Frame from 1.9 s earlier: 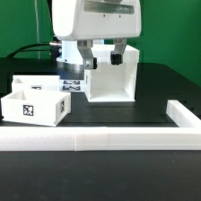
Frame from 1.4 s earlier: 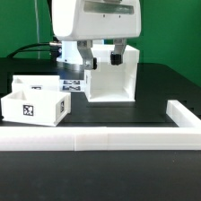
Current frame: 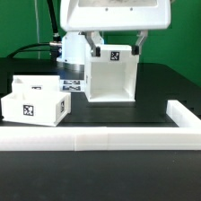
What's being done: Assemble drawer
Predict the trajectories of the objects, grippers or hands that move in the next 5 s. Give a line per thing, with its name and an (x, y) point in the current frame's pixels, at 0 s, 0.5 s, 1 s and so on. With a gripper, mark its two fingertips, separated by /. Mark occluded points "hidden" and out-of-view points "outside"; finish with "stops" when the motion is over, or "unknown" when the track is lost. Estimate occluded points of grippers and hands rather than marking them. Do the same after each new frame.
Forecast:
white drawer housing: (111, 73) (111, 73) (111, 73) (111, 73) (111, 73) (111, 73) (111, 73) (112, 75) (114, 78) (118, 84) (121, 90)
gripper: (99, 57)/(132, 56) (111, 34)/(141, 34) (111, 36)/(141, 35) (111, 38)/(138, 38) (121, 48)/(147, 48) (122, 54)/(144, 54) (133, 54)/(134, 54) (133, 54)/(134, 54) (137, 58)/(138, 58) (143, 65)/(145, 64) (148, 69)/(150, 69)

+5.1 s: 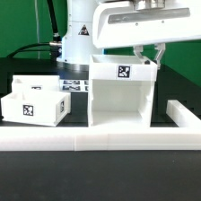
white drawer housing: (122, 91) (126, 91) (130, 91) (135, 90) (141, 90) (151, 91) (157, 95) (158, 96) stops
gripper: (151, 70)/(153, 70) (154, 69)/(156, 69) (162, 70)/(164, 70) (157, 68)/(160, 68) (161, 63)/(163, 63) (160, 65)/(162, 64) (168, 71)/(170, 71) (171, 80)/(173, 79) (159, 78)/(180, 76) (142, 53)/(175, 44) (132, 45)/(166, 34)

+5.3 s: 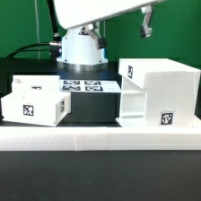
white drawer with knob: (36, 107) (36, 107) (36, 107) (36, 107) (36, 107) (36, 107) (36, 107) (35, 106) (34, 106) (33, 102) (35, 100)
gripper: (108, 46)/(144, 36) (75, 58)/(110, 50) (59, 67)/(95, 64) (48, 78)/(83, 77) (44, 85)/(77, 84) (40, 99)/(71, 100) (46, 109)/(78, 111) (60, 111)/(65, 111) (62, 111)/(64, 111) (60, 103)/(62, 103) (59, 102)/(61, 102)

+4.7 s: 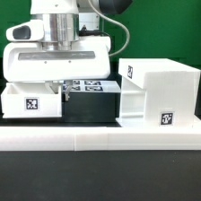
white drawer with knob: (32, 100) (37, 101) (48, 101) (58, 105) (70, 108) (81, 111) (88, 113) (89, 114) (82, 113) (78, 112) (87, 112)
gripper: (58, 102)/(60, 102) (59, 102)/(61, 102) (63, 101)/(65, 101) (65, 104)/(66, 103) (65, 106)/(66, 105) (78, 106)/(79, 105) (78, 107)/(78, 107) (78, 108)/(79, 108) (74, 109)/(74, 108) (69, 108)/(69, 107) (74, 107)/(74, 106)

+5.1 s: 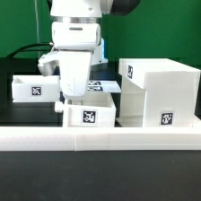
white drawer housing: (159, 97) (159, 97) (161, 97) (163, 97) stops
white drawer with knob: (89, 112) (100, 112) (110, 114) (116, 115) (118, 115) (123, 116) (129, 117) (128, 118) stops
gripper: (75, 107)/(75, 106) (86, 108)/(86, 108) (94, 109)/(94, 109) (97, 111)/(96, 110) (100, 111)/(100, 111) (103, 113)/(103, 112) (109, 114)/(109, 114) (108, 114)/(107, 111) (109, 108)/(106, 98) (96, 94)/(93, 84) (82, 102)/(77, 92)

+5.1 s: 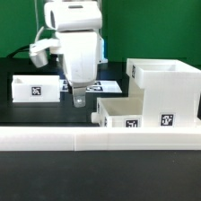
white drawer with knob: (127, 118) (127, 118) (127, 118) (129, 118) (136, 118) (144, 118) (150, 118) (157, 118) stops
gripper: (79, 104)/(73, 93) (81, 118)/(72, 106) (95, 123)/(85, 113) (104, 124)/(94, 113) (112, 124)/(106, 112) (115, 125)/(111, 112) (119, 125)/(113, 112) (131, 125)/(123, 112) (90, 119)/(87, 106) (61, 94)/(65, 87) (57, 84)/(63, 78)

